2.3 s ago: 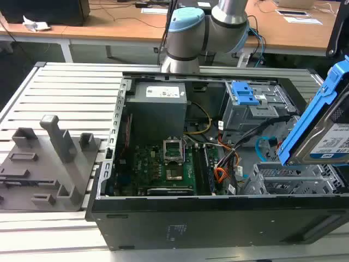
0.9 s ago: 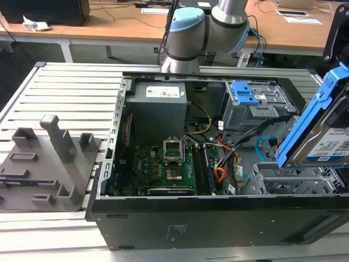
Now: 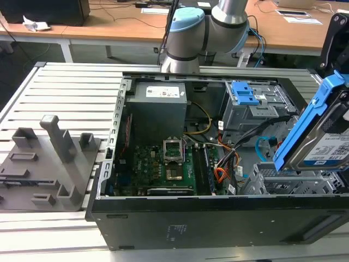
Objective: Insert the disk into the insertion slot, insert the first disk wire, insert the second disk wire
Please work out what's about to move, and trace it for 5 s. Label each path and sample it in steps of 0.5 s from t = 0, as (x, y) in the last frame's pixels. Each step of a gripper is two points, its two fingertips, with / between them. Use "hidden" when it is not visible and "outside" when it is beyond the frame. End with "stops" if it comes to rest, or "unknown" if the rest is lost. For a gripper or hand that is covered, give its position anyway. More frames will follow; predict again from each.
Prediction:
hard disk in blue caddy: (330, 130) (330, 131) (328, 134) (327, 137) (325, 134) (322, 130) (317, 121) (315, 120) (315, 121) (314, 123) (313, 125)
gripper: (322, 113)/(334, 129) (321, 115)/(333, 131) (319, 117)/(330, 133) (316, 121)/(328, 137) (314, 122)/(325, 138) (309, 115)/(319, 130) (303, 106)/(312, 120) (302, 106)/(312, 119) (301, 107)/(311, 121) (300, 109)/(309, 123) (299, 112)/(308, 125)

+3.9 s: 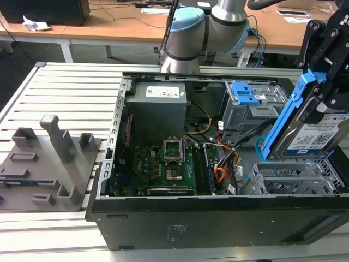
hard disk in blue caddy: (315, 121) (314, 122) (313, 124) (312, 126) (311, 128) (310, 130) (310, 133) (309, 135) (308, 139) (307, 142) (306, 146)
gripper: (302, 107)/(311, 121) (301, 109)/(310, 122) (299, 111)/(308, 125) (298, 113)/(306, 127) (297, 115)/(305, 129) (295, 117)/(304, 131) (297, 120)/(305, 133) (296, 123)/(304, 136) (296, 127)/(304, 141) (295, 129)/(303, 143) (293, 133)/(301, 146)

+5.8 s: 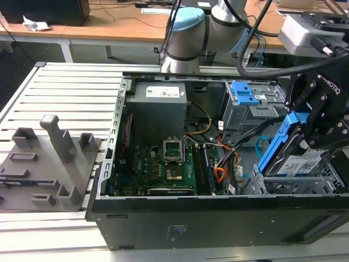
hard disk in blue caddy: (303, 152) (303, 153) (291, 168) (281, 183) stops
gripper: (288, 140)/(295, 154) (287, 141)/(295, 154) (287, 139)/(296, 156) (287, 141)/(294, 154) (291, 147)/(291, 148) (291, 148)/(291, 148) (295, 151)/(295, 151) (293, 154)/(293, 155) stops

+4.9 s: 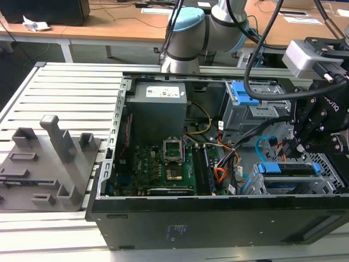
red and orange power cable: (281, 150) (281, 150) (281, 150) (281, 150) (281, 150) (281, 150) (280, 150) (280, 150) (280, 150) (283, 154) (289, 158)
gripper: (293, 155)/(294, 155) (295, 148)/(295, 149) (296, 146)/(296, 146) (293, 139)/(298, 148) (289, 132)/(294, 140) (289, 135)/(293, 144) (288, 138)/(293, 147) (289, 140)/(292, 145) (290, 142)/(291, 144) (299, 158)/(300, 161) (305, 164)/(307, 167)

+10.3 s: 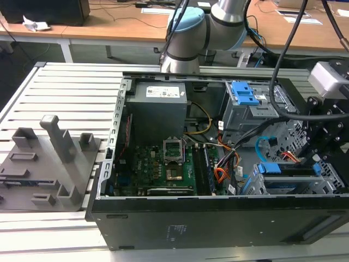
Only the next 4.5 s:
gripper: (306, 156)/(310, 163) (313, 152)/(313, 153) (309, 149)/(310, 149) (297, 149)/(297, 149) (296, 149)/(296, 149) (296, 149)/(296, 149) (295, 149)/(296, 149) (289, 139)/(296, 151) (282, 132)/(288, 144) (273, 130)/(279, 142)

